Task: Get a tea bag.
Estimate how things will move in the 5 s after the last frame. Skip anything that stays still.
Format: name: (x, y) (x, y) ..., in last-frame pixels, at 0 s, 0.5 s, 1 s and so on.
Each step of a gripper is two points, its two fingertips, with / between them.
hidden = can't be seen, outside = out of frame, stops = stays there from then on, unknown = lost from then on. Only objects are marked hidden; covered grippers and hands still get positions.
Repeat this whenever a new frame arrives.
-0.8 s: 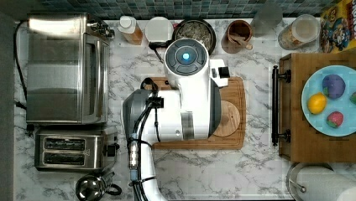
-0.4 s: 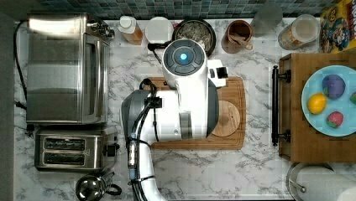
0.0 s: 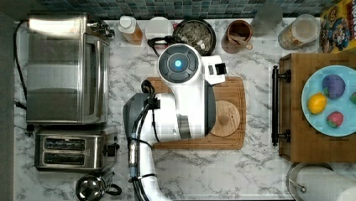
gripper: (195, 85)/(190, 82) (196, 68)/(192, 65) (205, 64)/(192, 54) (207, 65)/(186, 48) (201, 48)/(181, 33) (205, 49)/(190, 37) (201, 43)/(198, 40) (194, 37)/(190, 34) (197, 28)/(193, 24) (204, 41)/(200, 37) (197, 66)/(193, 63)

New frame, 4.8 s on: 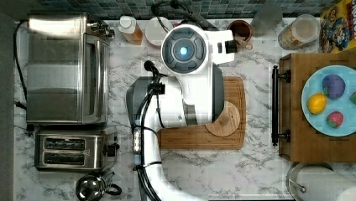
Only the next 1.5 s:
gripper: (202, 55)/(198, 52) (195, 83)/(190, 80) (195, 85)/(190, 82) (198, 85)/(193, 82)

